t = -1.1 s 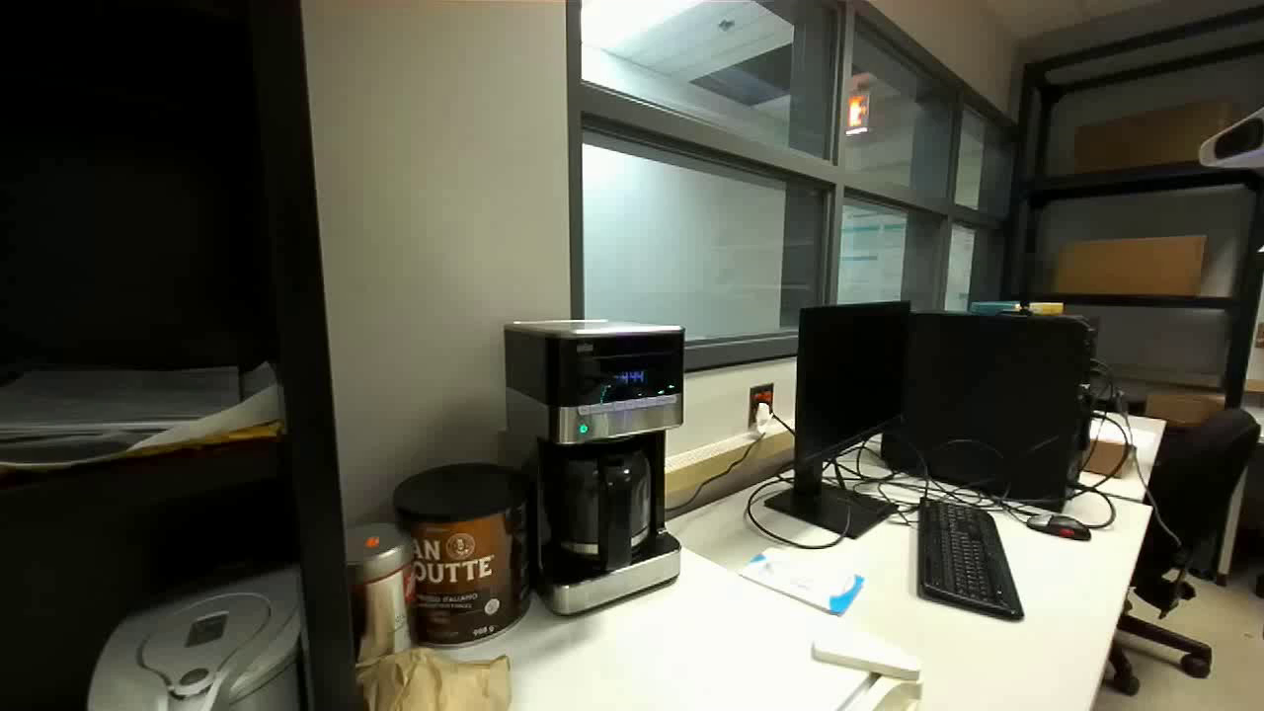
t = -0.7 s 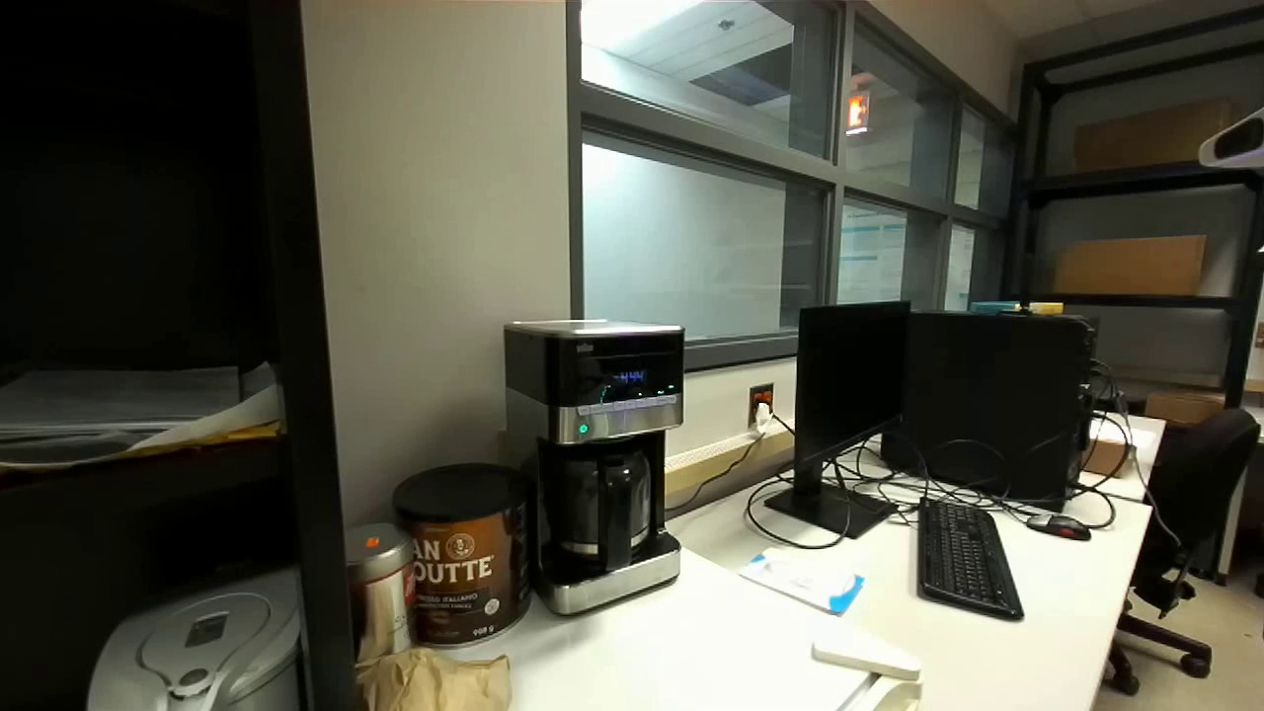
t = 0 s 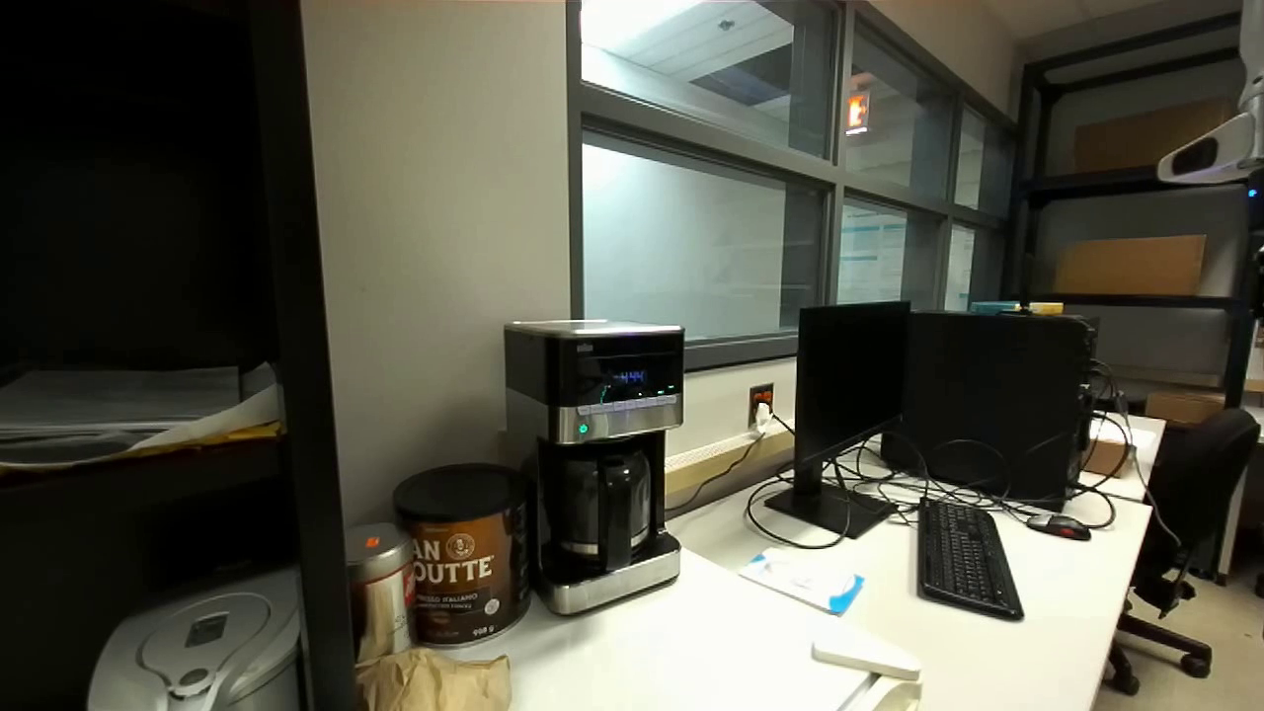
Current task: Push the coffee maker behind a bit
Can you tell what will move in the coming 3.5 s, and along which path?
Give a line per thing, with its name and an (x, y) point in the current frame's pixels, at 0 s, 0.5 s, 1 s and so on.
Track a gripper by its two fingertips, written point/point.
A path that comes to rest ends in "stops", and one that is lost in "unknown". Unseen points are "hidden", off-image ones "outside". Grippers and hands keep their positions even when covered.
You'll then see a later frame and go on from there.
gripper: outside (1122, 414)/(1145, 431) (932, 438)/(934, 444) (792, 418)/(792, 419) (692, 408)/(692, 408) (661, 408)/(661, 409) (657, 407)/(657, 408) (668, 418)/(668, 418)

